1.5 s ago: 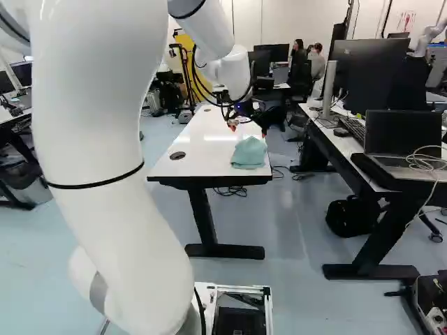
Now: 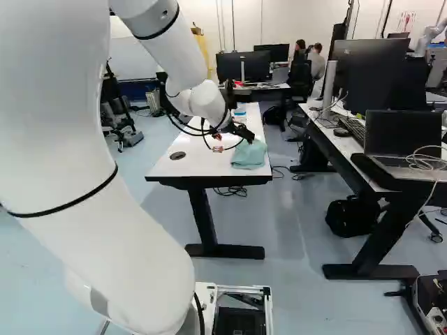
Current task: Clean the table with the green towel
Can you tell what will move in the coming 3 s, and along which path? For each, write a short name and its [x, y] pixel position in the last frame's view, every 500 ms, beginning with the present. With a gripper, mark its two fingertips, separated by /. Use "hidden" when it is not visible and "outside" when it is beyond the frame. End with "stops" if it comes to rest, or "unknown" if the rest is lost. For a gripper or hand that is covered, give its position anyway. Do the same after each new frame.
robot's right gripper: [225, 140]/[252, 144] [214, 146]/[242, 149] [205, 151]/[234, 153] [197, 156]/[227, 157] [193, 159]/[223, 160] stops

